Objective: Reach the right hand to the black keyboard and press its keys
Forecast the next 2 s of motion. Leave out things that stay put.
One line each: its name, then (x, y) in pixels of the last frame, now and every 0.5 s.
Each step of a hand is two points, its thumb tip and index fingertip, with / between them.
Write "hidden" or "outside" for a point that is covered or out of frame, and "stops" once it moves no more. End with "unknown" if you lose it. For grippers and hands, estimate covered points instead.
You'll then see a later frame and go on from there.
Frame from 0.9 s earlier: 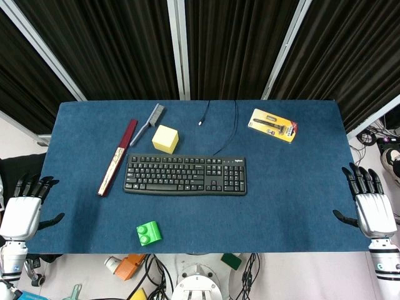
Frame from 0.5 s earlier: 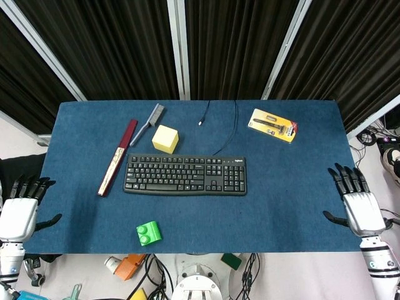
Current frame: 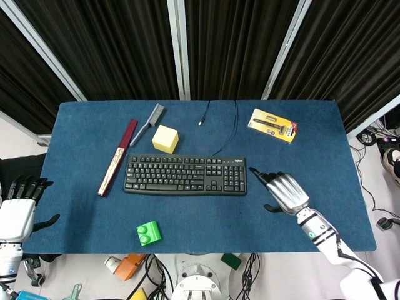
right robot hand: (264, 206)/(249, 168) (222, 197)/(209, 179) (210, 196)/(199, 179) (211, 192)/(199, 174) (223, 178)/(211, 153)

